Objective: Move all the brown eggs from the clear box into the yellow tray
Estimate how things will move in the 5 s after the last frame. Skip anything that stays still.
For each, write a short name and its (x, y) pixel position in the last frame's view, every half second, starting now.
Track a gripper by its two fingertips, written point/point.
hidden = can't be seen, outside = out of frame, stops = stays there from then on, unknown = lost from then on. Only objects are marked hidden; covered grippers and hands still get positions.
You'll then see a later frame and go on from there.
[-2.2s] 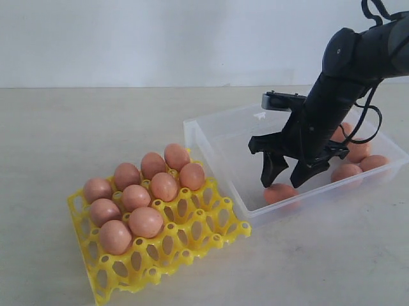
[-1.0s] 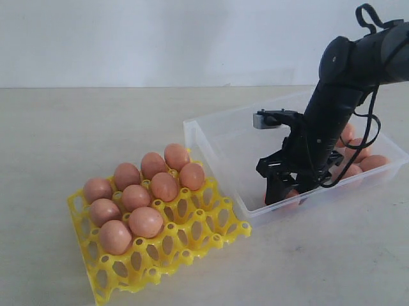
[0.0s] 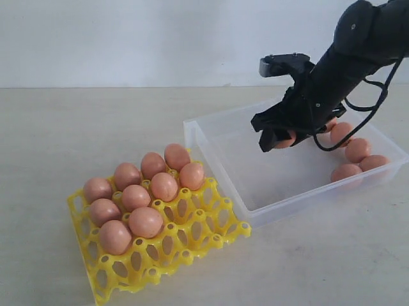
brown egg: (282, 138) (219, 126) (155, 114) (139, 140) (159, 182) (175, 192) (171, 185) (172, 189) (174, 197) (176, 205) (176, 208)
robot's right gripper: (263, 146)/(285, 142) (227, 92)/(257, 86) (106, 86)/(135, 92) (121, 158)/(136, 161) (148, 203)/(166, 195) (168, 209)/(187, 197) (159, 197)/(179, 184) (158, 211)/(178, 198) (159, 212)/(178, 199) (156, 212)/(179, 197) (174, 172)/(183, 167)

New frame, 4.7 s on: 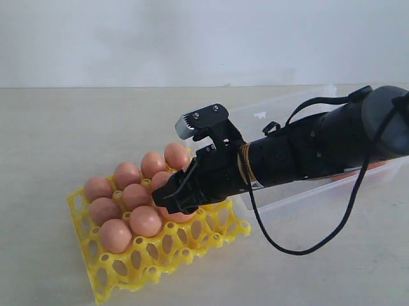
robot's right gripper: (154, 199)/(177, 184) (184, 183)/(185, 183) (187, 210)/(188, 209) (189, 192)/(189, 192) (281, 21)/(282, 21) (360, 103)/(361, 103) (335, 153)/(335, 153) (344, 160)/(344, 159) (336, 175)/(336, 152) (345, 172)/(347, 149) (345, 190)/(347, 168)

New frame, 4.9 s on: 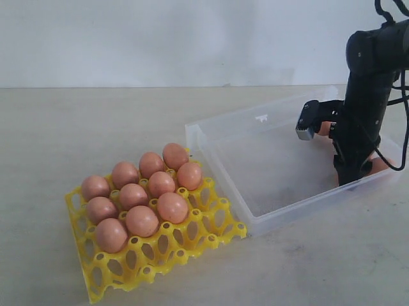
brown egg: (350, 177) (342, 161) (314, 132) (284, 100) (289, 90) (308, 95) hidden hidden hidden hidden hidden
brown egg: hidden (324, 126) (326, 136) (311, 152) (268, 159) (242, 156) (240, 165) (240, 176) (242, 183) (253, 196) (256, 206)
brown egg: (327, 126) (314, 118) (318, 120) (339, 134) (357, 147) (357, 154) stops
brown egg: hidden (352, 142) (346, 155) (340, 172) (338, 178) (330, 182) (326, 188) stops
robot's right gripper: (346, 189)/(349, 167) (345, 182)/(352, 163) (292, 154)/(311, 146) (258, 93)/(279, 93) (265, 105)/(286, 99) (339, 83)/(368, 71) outside outside outside stops

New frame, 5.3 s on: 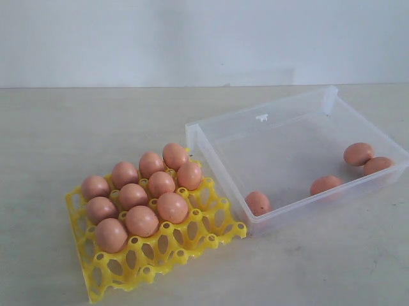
brown egg: hidden hidden hidden hidden hidden hidden hidden hidden (248, 85) (232, 137) (204, 163)
brown egg: (258, 205) (271, 207) stops
robot's right gripper: outside outside outside outside outside outside outside outside (226, 36)/(243, 36) (209, 159)/(222, 146) (181, 197)/(193, 186)

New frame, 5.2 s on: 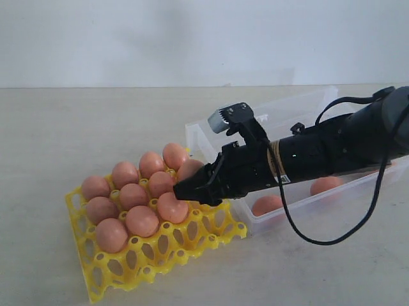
brown egg: (173, 208) (173, 208) (173, 208) (177, 206) (184, 204) (190, 202) (198, 197) stops
brown egg: (192, 174) (193, 177) (194, 180) (199, 184) (206, 188) (213, 190) (222, 187) stops
brown egg: (269, 208) (269, 208) (268, 208) hidden hidden hidden (301, 191) stops
brown egg: (327, 187) (327, 187) (327, 187) hidden hidden hidden (349, 167) stops
brown egg: (379, 168) (379, 168) (379, 168) hidden hidden hidden hidden hidden (387, 147) (387, 147) hidden
yellow egg tray: (150, 223) (150, 223) (150, 223) (155, 222) (162, 220) (168, 218) (175, 215) stops
clear plastic box: (295, 159) (295, 159) (295, 159) (298, 155) (302, 151) (306, 148) (310, 147) stops
robot's right gripper: (176, 191)/(192, 181) (179, 192)/(195, 183) (180, 202)/(195, 190) (189, 210)/(203, 196) (194, 221)/(207, 206) (192, 226)/(214, 201) (207, 196)/(231, 169) (208, 192)/(234, 167) (205, 157)/(234, 133) (222, 133)/(222, 133) (233, 171)/(233, 171)

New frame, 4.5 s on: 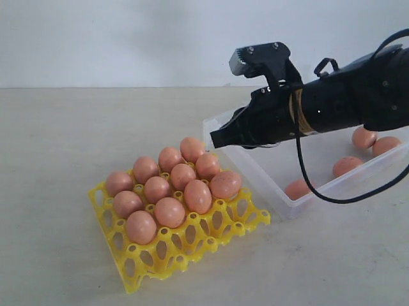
brown egg: (300, 191) (301, 191) (301, 191) (301, 191) (301, 191) (301, 191) (301, 191) (302, 192) (306, 192) (312, 187) (301, 173)
robot's right gripper: (222, 133)/(222, 133) (233, 171)/(233, 171) (232, 165)/(232, 165) outside (321, 85)/(321, 85) (265, 146)/(267, 134) (278, 158)/(281, 140) (289, 184)/(292, 165) (305, 205)/(305, 186) (301, 203)/(302, 187) (283, 179)/(293, 164)

